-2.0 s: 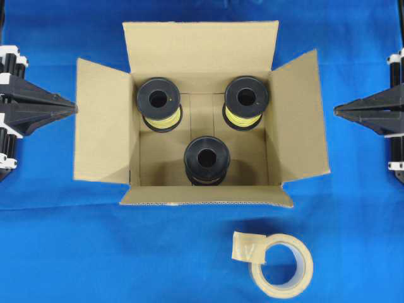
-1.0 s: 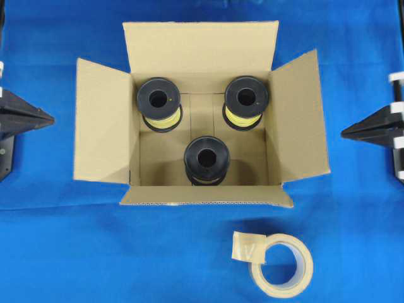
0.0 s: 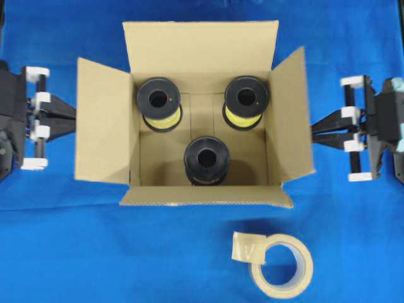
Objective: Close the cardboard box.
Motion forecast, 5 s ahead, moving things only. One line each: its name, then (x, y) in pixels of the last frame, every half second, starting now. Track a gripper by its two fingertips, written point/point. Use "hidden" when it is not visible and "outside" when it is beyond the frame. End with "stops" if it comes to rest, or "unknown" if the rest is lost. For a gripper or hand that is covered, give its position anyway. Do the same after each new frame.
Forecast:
cardboard box: (198, 116) (200, 115) (202, 114) (203, 113) (203, 112) (203, 111) (203, 110) (203, 110) (203, 110) (203, 108) (203, 104)
robot's left gripper: (91, 124)/(91, 127) (139, 117)/(139, 120) (169, 125)/(169, 128) (192, 116)/(192, 118) (223, 78)/(223, 81) (225, 76)/(226, 79) (225, 76)/(226, 79) (222, 79)/(222, 81) stops
robot's right gripper: (300, 140)/(300, 134) (268, 139)/(268, 133) (247, 142)/(247, 137) (245, 142)/(245, 137) (245, 142)/(245, 137) (245, 142)/(245, 137) (249, 153)/(249, 147) (300, 242)/(297, 236) (292, 265)/(288, 259) (270, 198)/(269, 192) (256, 161)/(256, 156)

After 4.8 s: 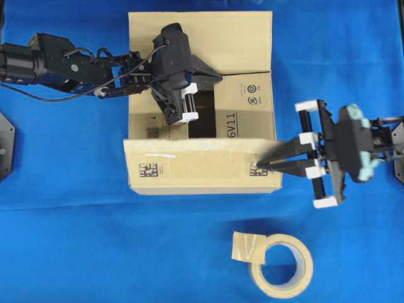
cardboard box: (203, 104) (203, 104) (203, 105) (203, 105) (203, 106) (203, 119) (204, 131) stops
robot's left gripper: (221, 79)/(221, 81) (221, 79)/(221, 81) (228, 60)/(228, 63) outside outside (215, 24)/(215, 27) (203, 94)/(203, 97) (192, 112)/(193, 114) (191, 115)/(191, 117) (189, 116)/(190, 119) (173, 121)/(173, 124)
robot's right gripper: (261, 169)/(261, 163) (253, 161)/(253, 156) (252, 161)/(252, 156) (251, 161)/(251, 156) (251, 160)/(250, 155) (250, 160)/(250, 155) (250, 159)/(250, 154) (248, 157)/(248, 152) (246, 130)/(246, 125) (251, 131)/(251, 126) (251, 129)/(251, 124)

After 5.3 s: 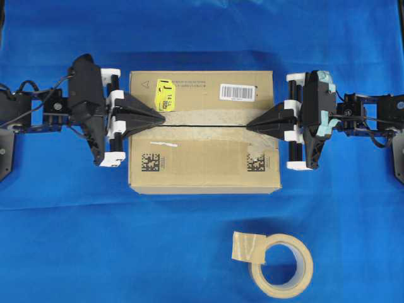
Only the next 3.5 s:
robot's left gripper: (161, 121)/(162, 124) (155, 124)/(155, 127) (155, 126)/(155, 129) stops

